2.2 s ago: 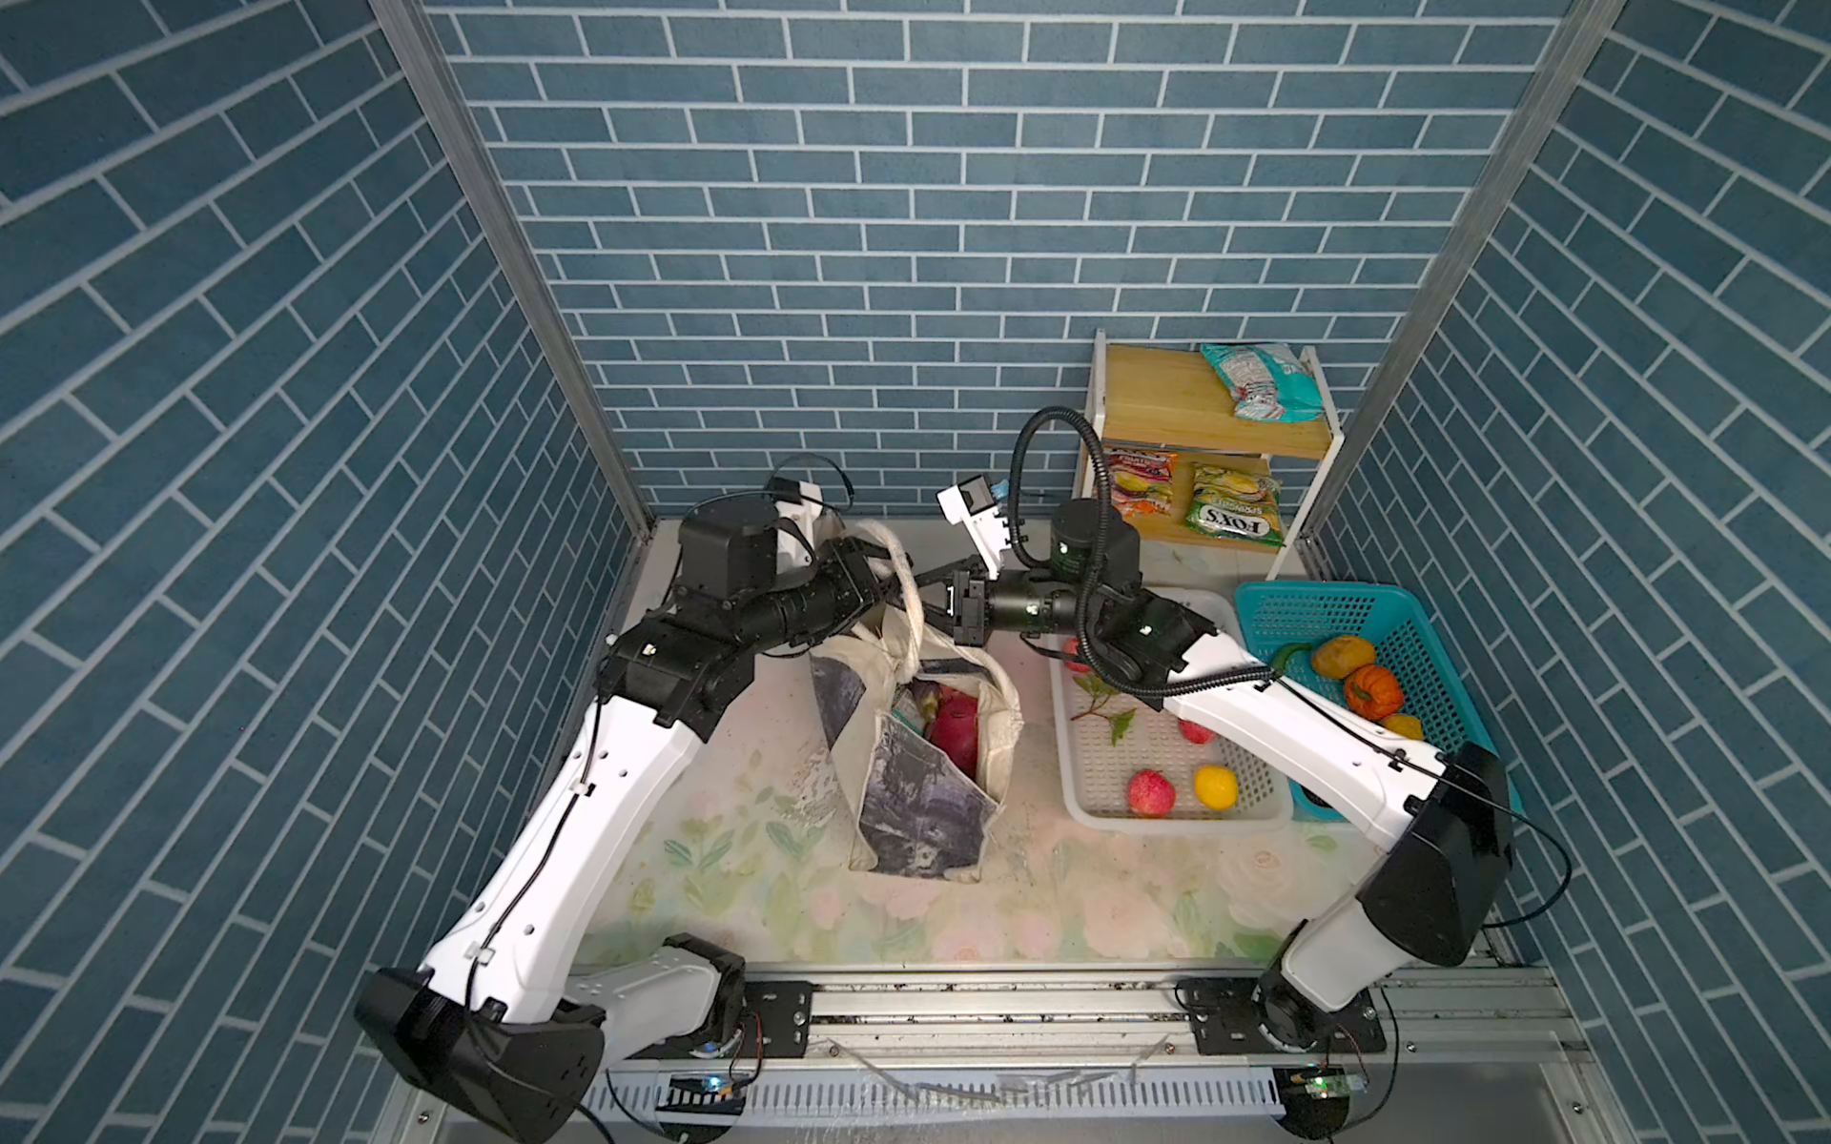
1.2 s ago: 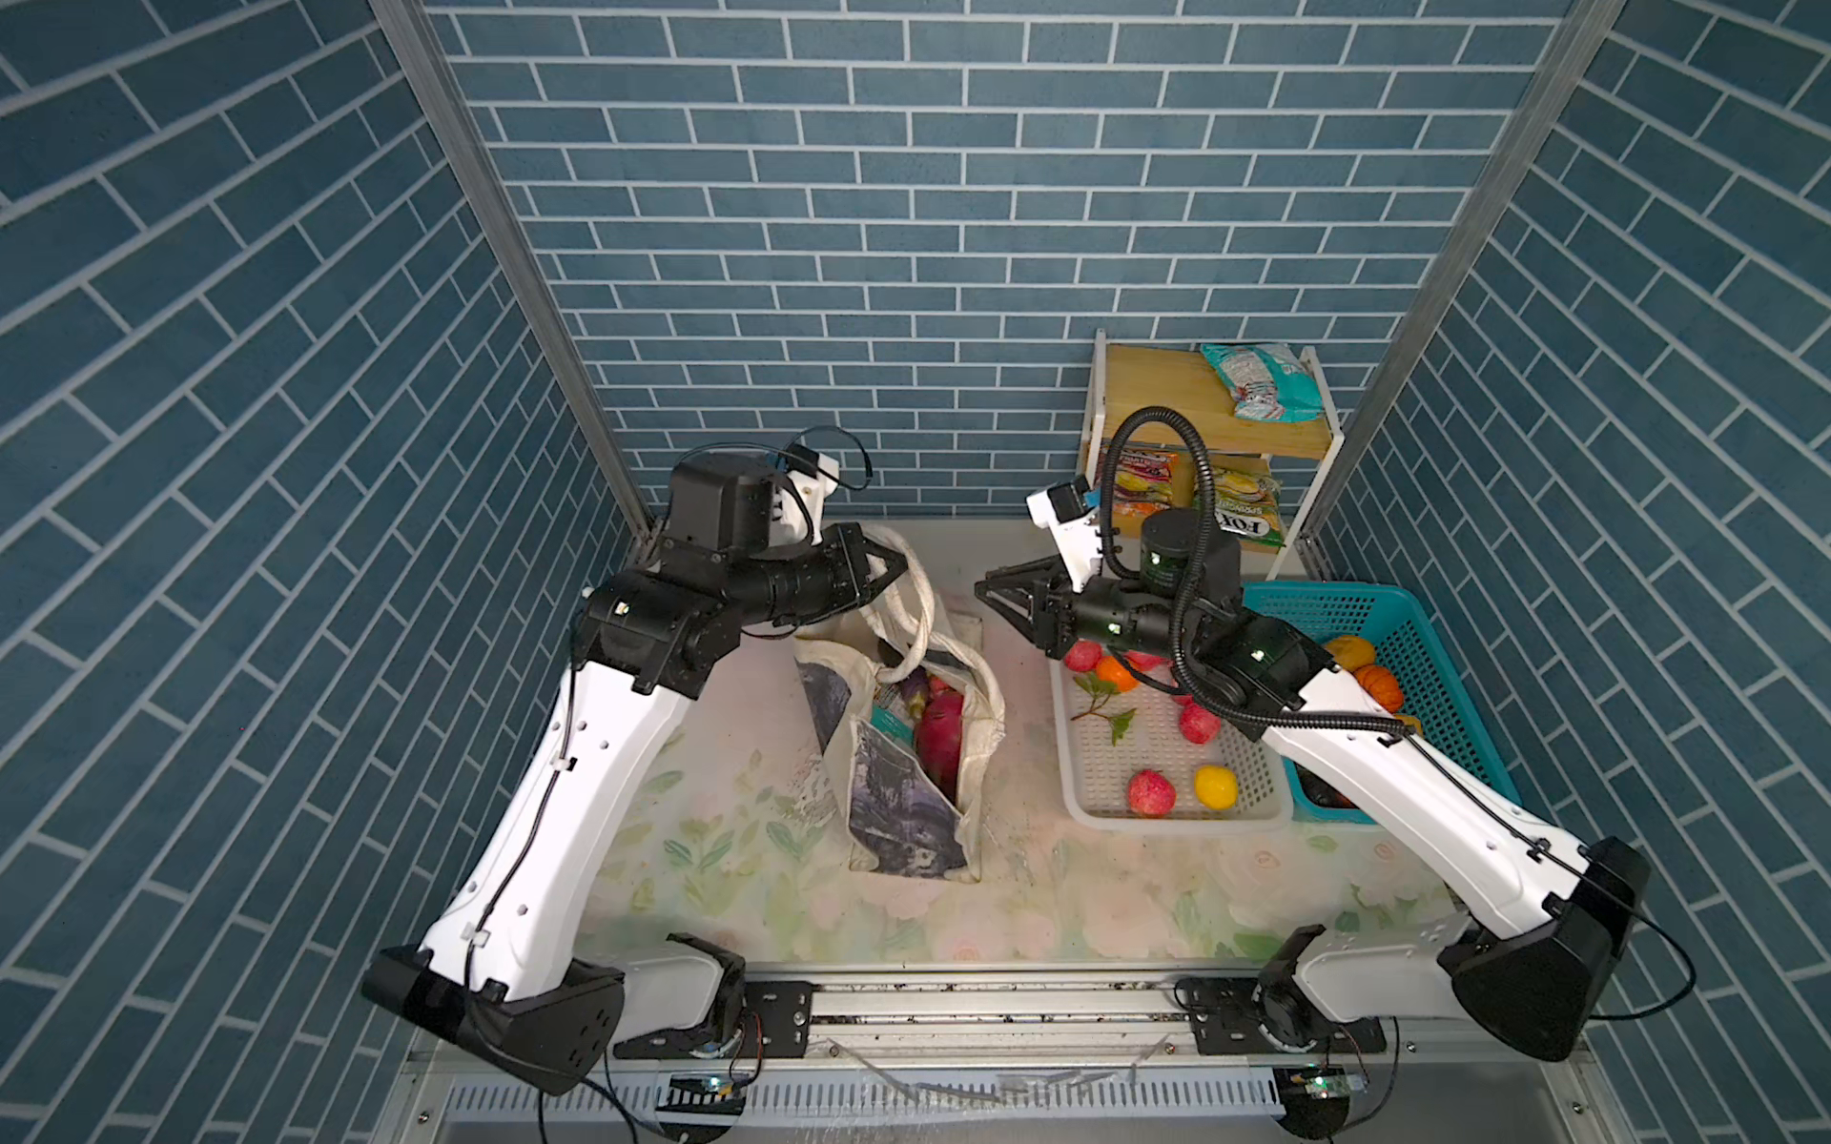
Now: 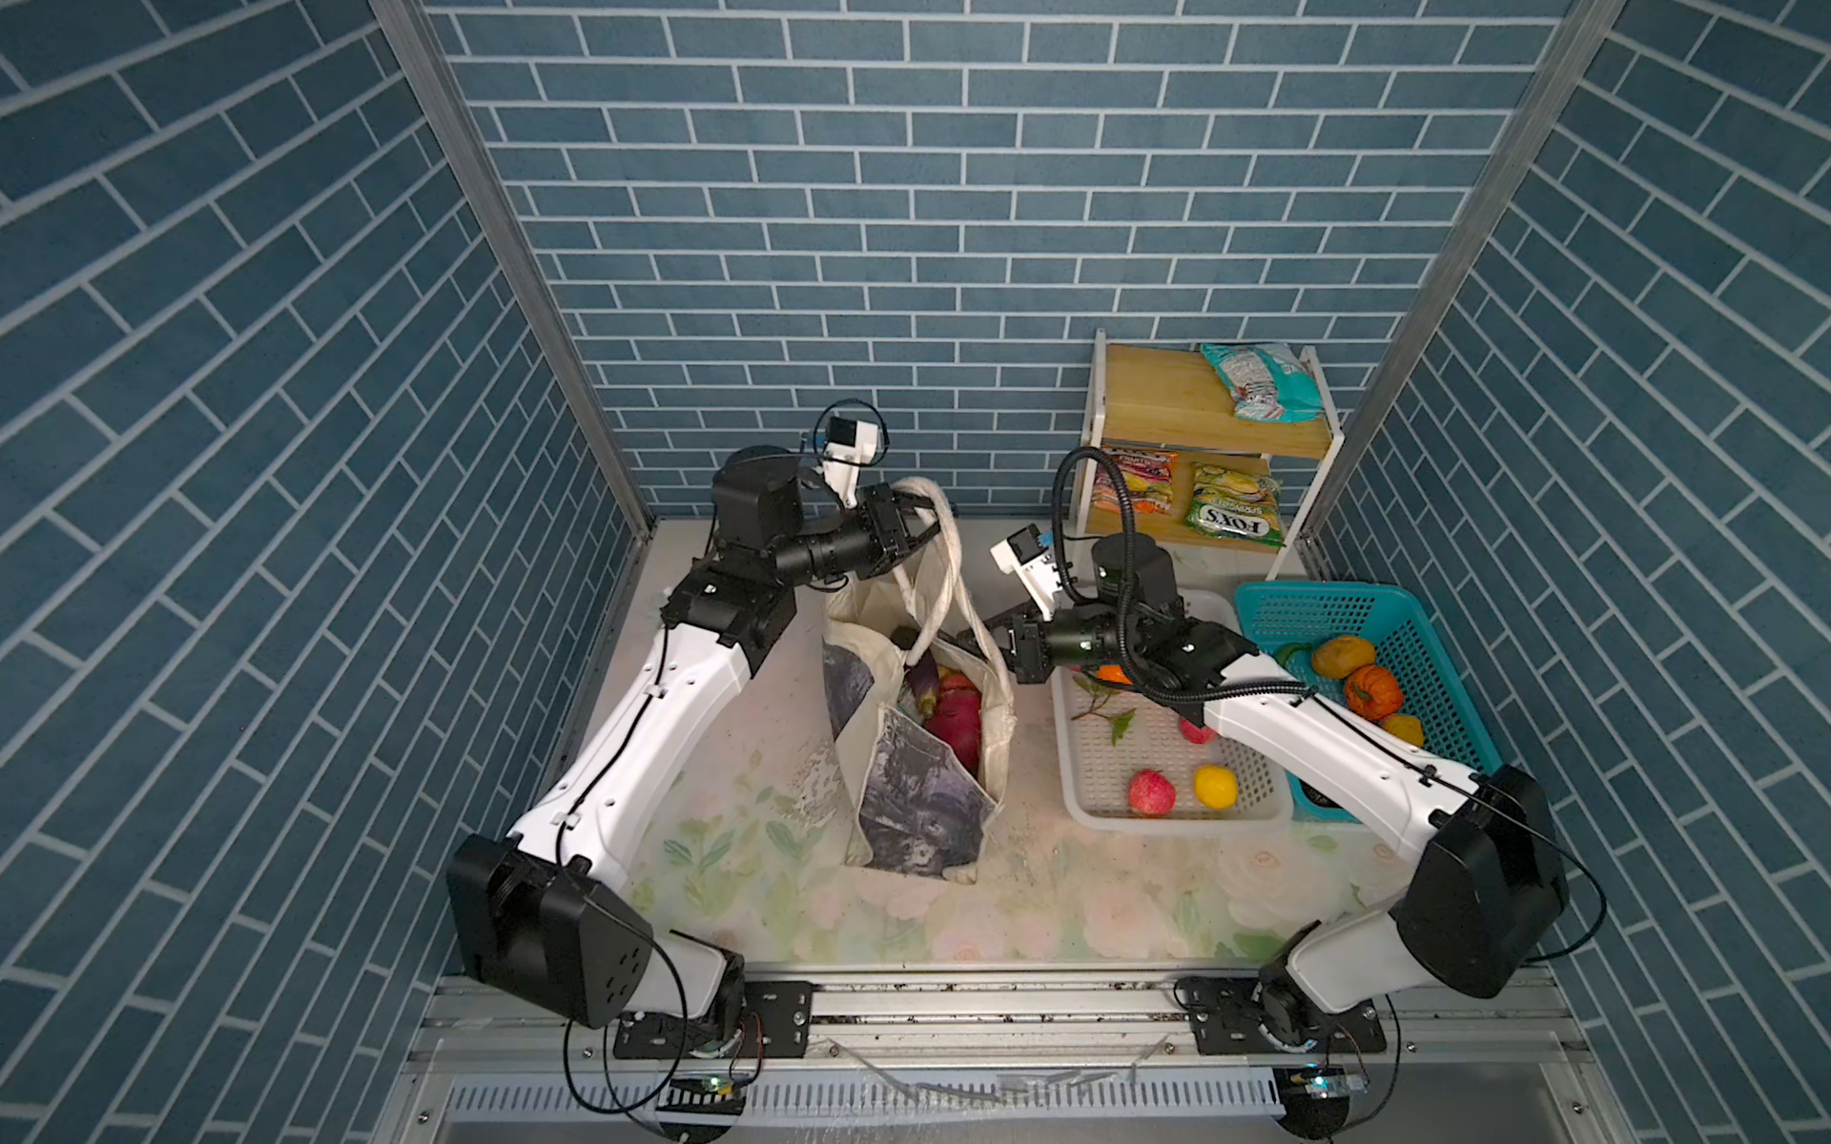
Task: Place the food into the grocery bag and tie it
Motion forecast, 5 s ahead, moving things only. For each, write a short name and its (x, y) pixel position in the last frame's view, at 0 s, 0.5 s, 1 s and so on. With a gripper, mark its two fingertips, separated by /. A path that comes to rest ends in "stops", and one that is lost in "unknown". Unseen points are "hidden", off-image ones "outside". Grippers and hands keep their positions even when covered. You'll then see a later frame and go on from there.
robot's left gripper: (951, 510)/(953, 508) (963, 504)/(964, 501) (952, 512)/(954, 510) (918, 524)/(921, 522) (910, 527)/(913, 526) (899, 520)/(902, 519) (901, 537)/(905, 536) (901, 553)/(905, 552) (859, 598)/(862, 597) (816, 630)/(820, 628) (764, 653)/(768, 650)
robot's right gripper: (958, 641)/(958, 641) (926, 618)/(927, 611) (914, 597)/(913, 580) (896, 595)/(897, 575) (884, 586)/(886, 569) (874, 577)/(875, 571) (880, 596)/(880, 594) (919, 615)/(921, 612) (948, 633)/(951, 630) (979, 631)/(982, 629) (1085, 641)/(1088, 640)

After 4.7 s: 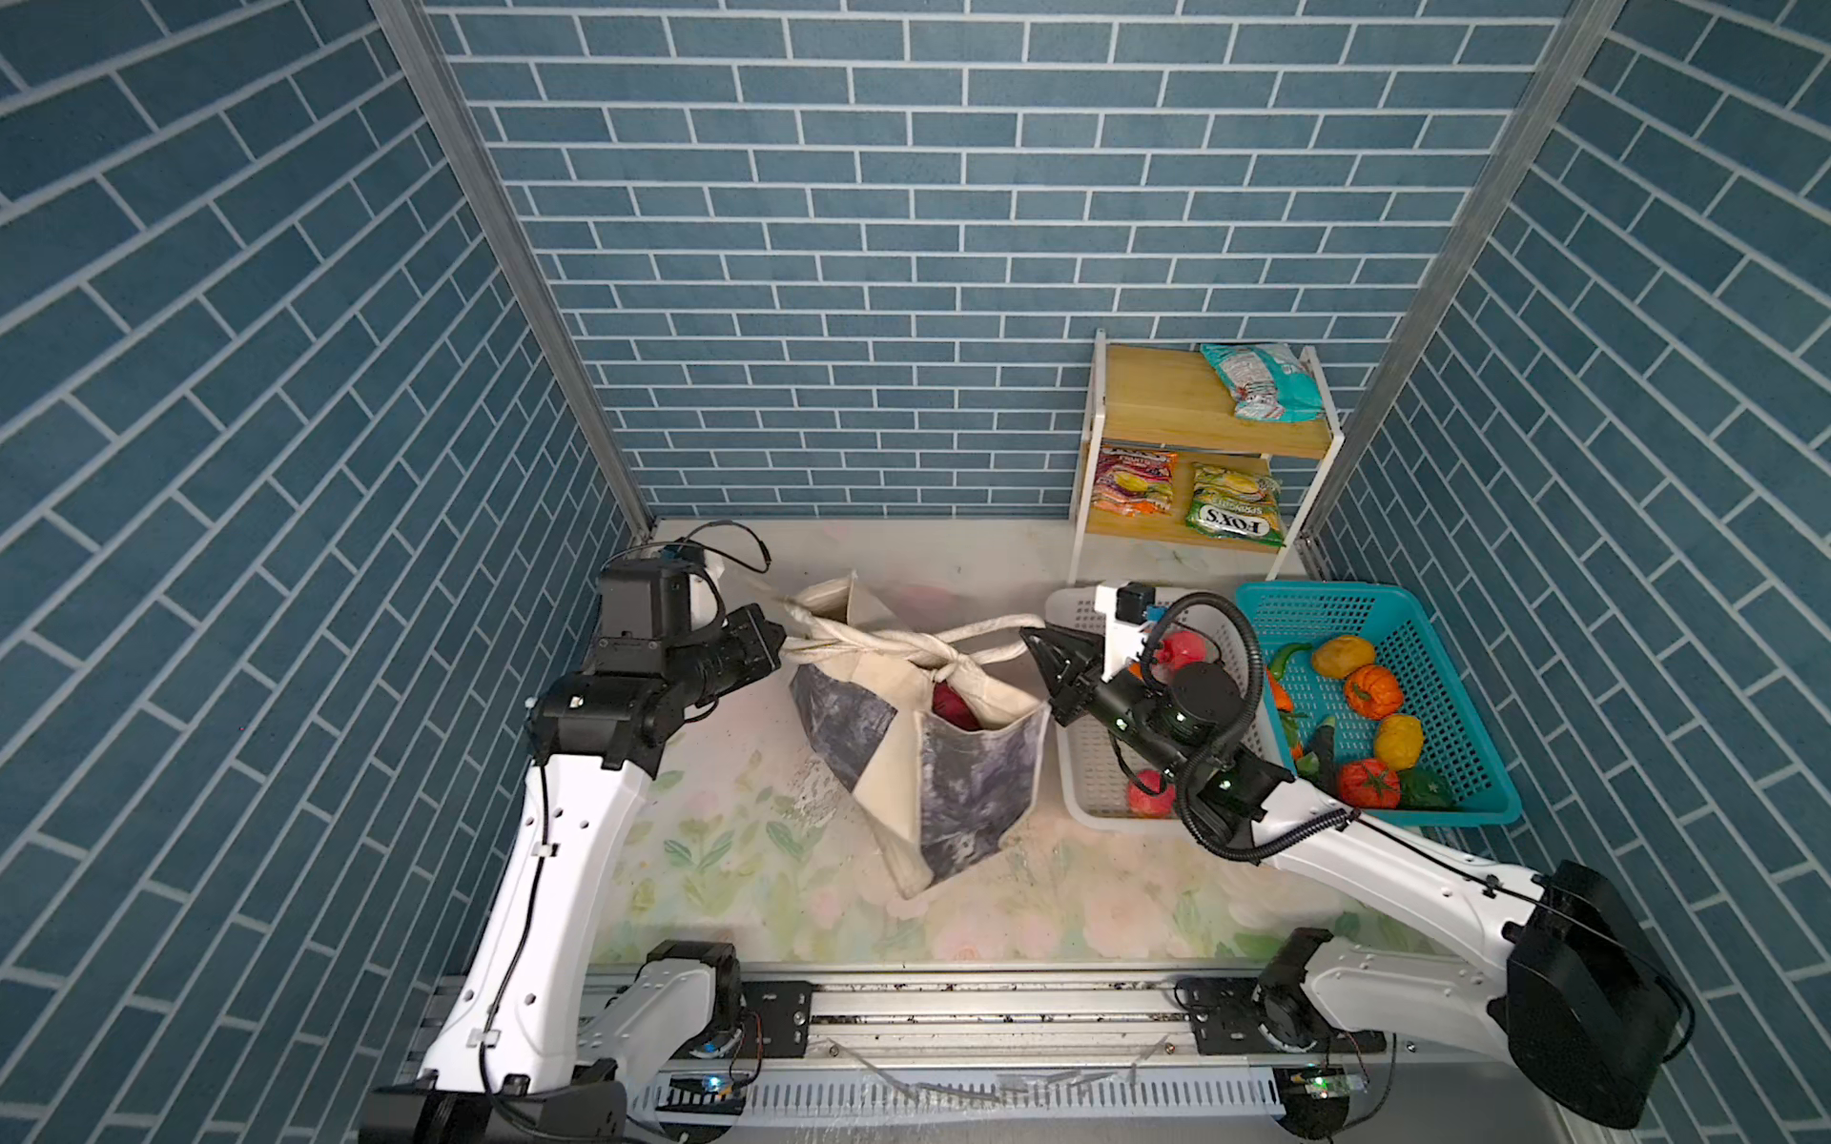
robot's left gripper: (774, 634)/(778, 632) (760, 660)/(763, 658) (742, 679)/(745, 675) (750, 642)/(753, 640) (746, 631)/(751, 630) (783, 588)/(787, 587) (848, 555)/(851, 554) (767, 588)/(827, 577) (618, 656)/(714, 631) (588, 746)/(677, 702) (613, 763)/(690, 719)
robot's right gripper: (1030, 623)/(1033, 622) (1093, 650)/(1096, 649) (1089, 663)/(1092, 662) (1079, 618)/(1083, 616) (1074, 606)/(1078, 604) (1035, 567)/(1039, 565) (976, 562)/(980, 559) (999, 594)/(1030, 570) (1082, 616)/(1138, 582) (1202, 673)/(1265, 670) (1245, 694)/(1311, 709)

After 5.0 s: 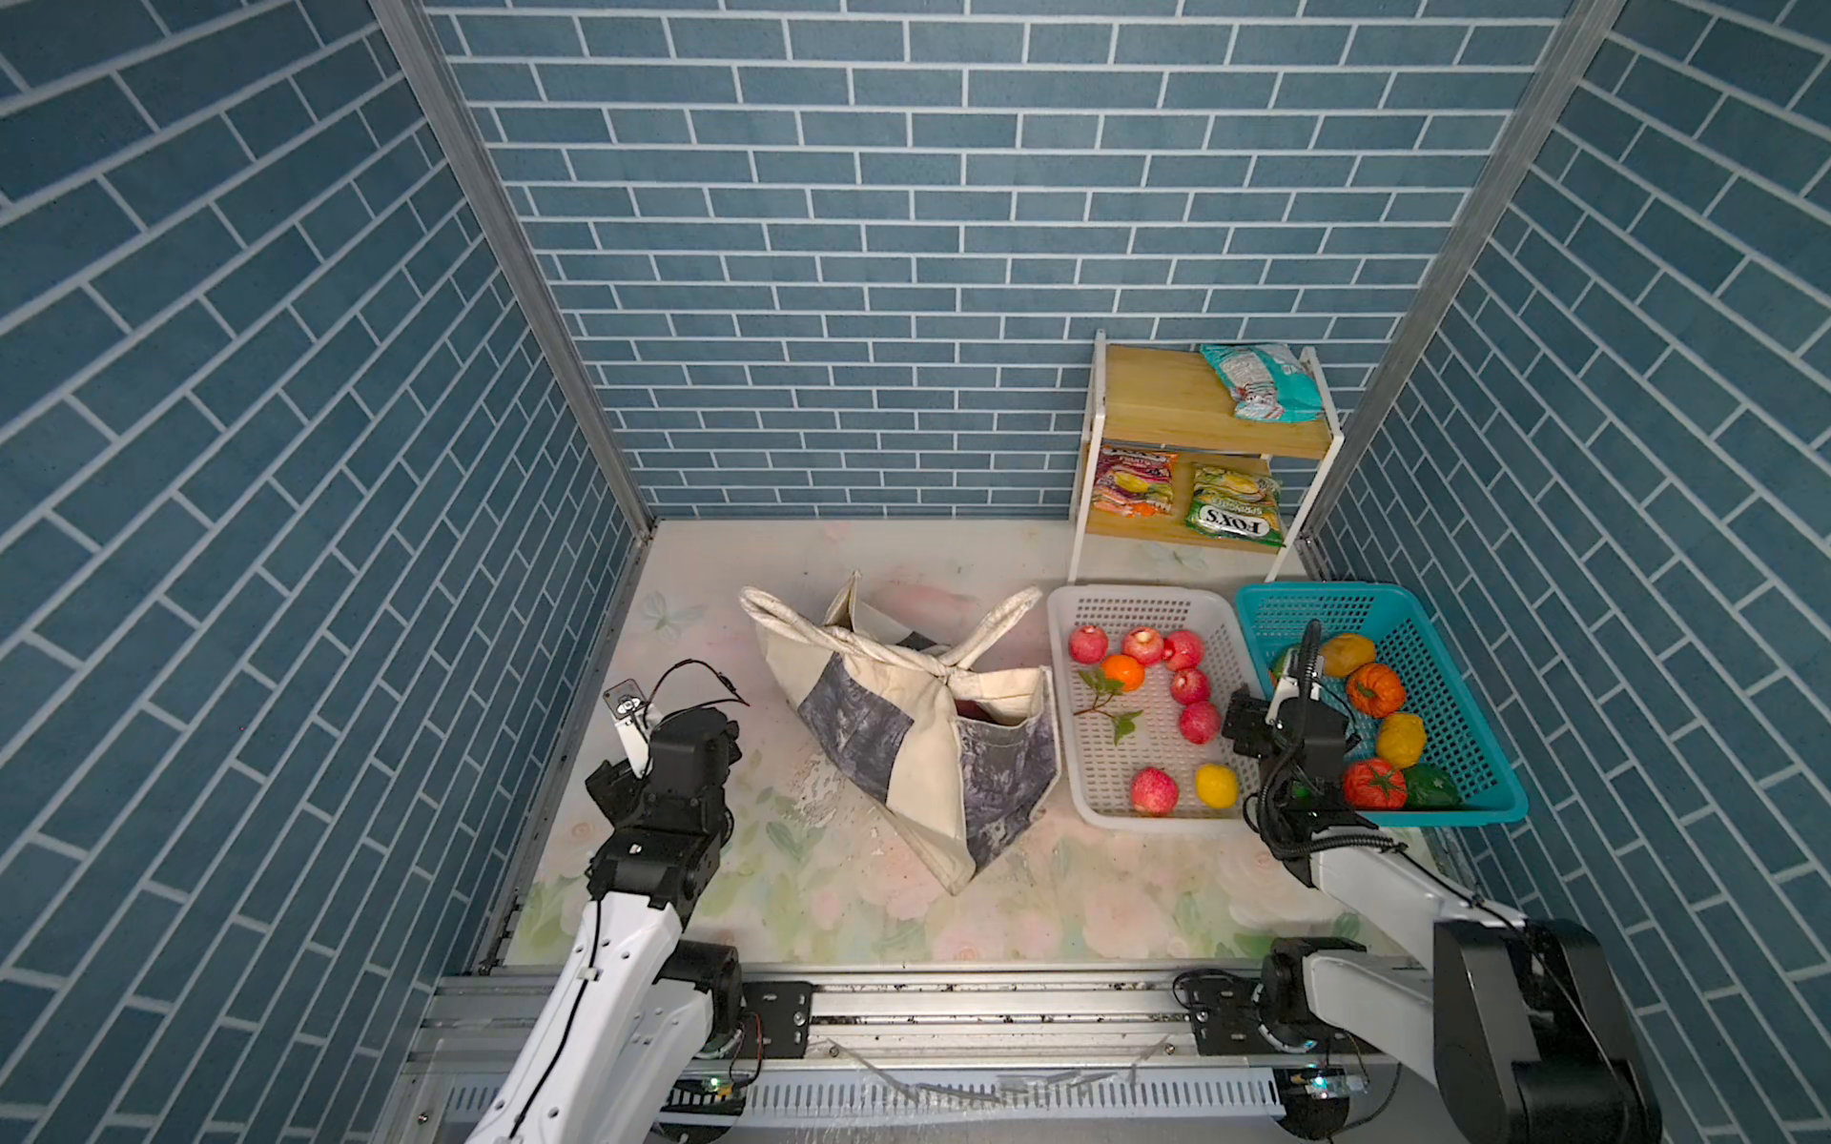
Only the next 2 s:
robot's left gripper: (613, 761)/(690, 718) (649, 741)/(722, 712) (692, 687)/(763, 678) (704, 673)/(774, 668) (704, 673)/(775, 668)
robot's right gripper: (1246, 689)/(1313, 705) (1255, 651)/(1323, 671) (1243, 643)/(1311, 659) stops

